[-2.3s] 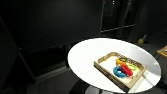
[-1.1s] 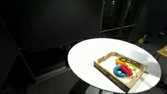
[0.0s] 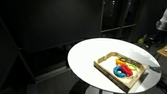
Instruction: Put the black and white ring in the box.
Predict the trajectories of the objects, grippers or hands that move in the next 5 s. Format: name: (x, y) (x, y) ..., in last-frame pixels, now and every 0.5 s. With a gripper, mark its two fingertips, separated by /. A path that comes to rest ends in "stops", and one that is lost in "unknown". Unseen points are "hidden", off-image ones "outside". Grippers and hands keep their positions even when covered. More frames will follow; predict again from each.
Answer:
gripper: (156, 48)/(147, 50) (156, 49)/(147, 51) (156, 50)/(146, 52) (155, 54)/(144, 54) (153, 56)/(140, 55) (149, 59)/(137, 57) (147, 61)/(135, 59) (146, 63)/(134, 59) (144, 64)/(133, 60) (143, 64)/(131, 61) (142, 64)/(131, 61)

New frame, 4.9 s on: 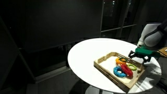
black and white ring: (134, 62) (134, 62) (134, 62) (134, 62) (134, 62) (134, 62) (134, 60) (134, 55) (133, 52) (131, 52) (130, 54)
gripper: (142, 64)/(131, 61) (141, 64)/(131, 61) (142, 64)/(130, 61) (141, 64)/(130, 61) (140, 63)/(129, 60) (140, 64)/(129, 61) (137, 62)/(130, 60) (137, 57)/(130, 54) (137, 52)/(129, 50) (135, 53)/(127, 50) (133, 56)/(125, 54)

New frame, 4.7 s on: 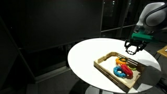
black and white ring: (130, 52) (129, 55) (128, 56) (128, 58) (129, 62) (129, 64) (130, 66) stops
gripper: (134, 54)/(126, 52) (133, 56)/(125, 55) (132, 56)/(125, 56) (131, 58)/(124, 58) (131, 59)/(124, 59) (135, 59)/(124, 60) (142, 60)/(131, 61) (153, 58)/(142, 60) (164, 52)/(152, 53) outside/(162, 43) outside

